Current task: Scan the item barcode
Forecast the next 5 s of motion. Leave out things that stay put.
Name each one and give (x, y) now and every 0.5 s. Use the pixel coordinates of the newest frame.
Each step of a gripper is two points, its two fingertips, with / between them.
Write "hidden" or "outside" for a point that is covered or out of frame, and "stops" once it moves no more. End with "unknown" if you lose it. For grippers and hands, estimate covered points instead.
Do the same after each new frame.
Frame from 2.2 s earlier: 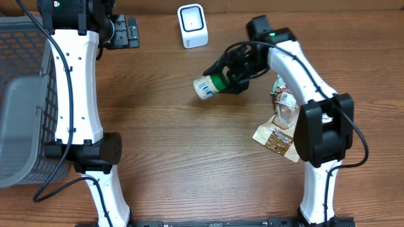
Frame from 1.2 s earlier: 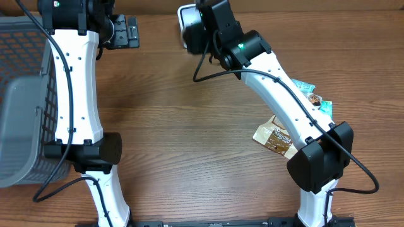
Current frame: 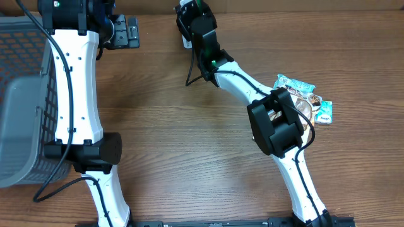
white jar with green lid: (190, 4) (190, 5) (189, 5) (196, 19) (214, 53) (232, 86) (253, 98) (264, 103) (266, 107) stops
robot's right gripper: (187, 9)/(202, 1) (187, 13)/(201, 4) (186, 12)/(200, 3) (187, 16)/(201, 8) (195, 12)/(214, 4) (224, 82)/(243, 78) (246, 96)/(264, 96) (260, 99)/(280, 104) (262, 95)/(290, 102) (279, 81)/(314, 94) (303, 122)/(336, 126)

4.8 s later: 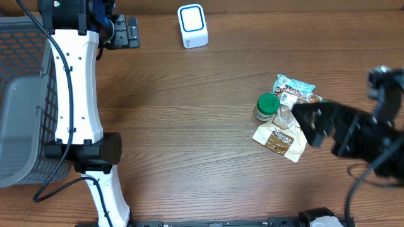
robot's left gripper: (96, 46)/(133, 41) (96, 46)/(133, 41) (96, 46)/(133, 41) (96, 46)/(133, 41) (96, 46)/(133, 41) (96, 46)/(133, 41) (96, 46)/(133, 41) (100, 58)/(138, 54) (73, 125)/(117, 118) (95, 100)/(134, 102) (106, 124)/(141, 127)
robot's right gripper: (296, 109)/(330, 116) (310, 118)/(346, 124) (317, 118)/(355, 123) (287, 127)/(321, 116) (273, 134)/(303, 124) stops

